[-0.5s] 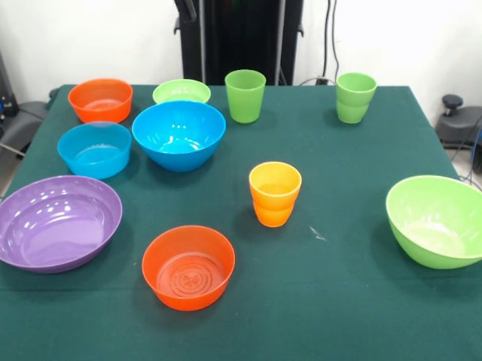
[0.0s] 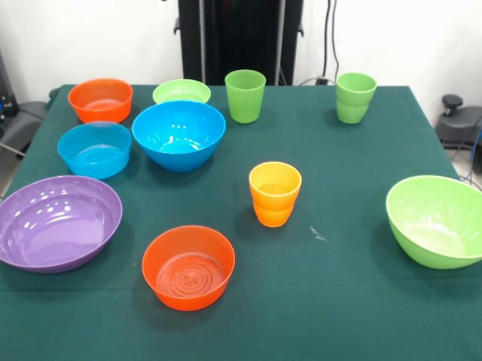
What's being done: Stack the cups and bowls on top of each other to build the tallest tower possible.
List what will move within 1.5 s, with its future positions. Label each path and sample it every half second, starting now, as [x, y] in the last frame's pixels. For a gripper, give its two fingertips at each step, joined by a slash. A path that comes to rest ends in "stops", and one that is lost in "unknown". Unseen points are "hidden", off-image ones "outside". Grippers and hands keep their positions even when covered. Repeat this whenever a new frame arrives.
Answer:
gripper: outside outside outside/[147, 9] [183, 24]/[159, 47]

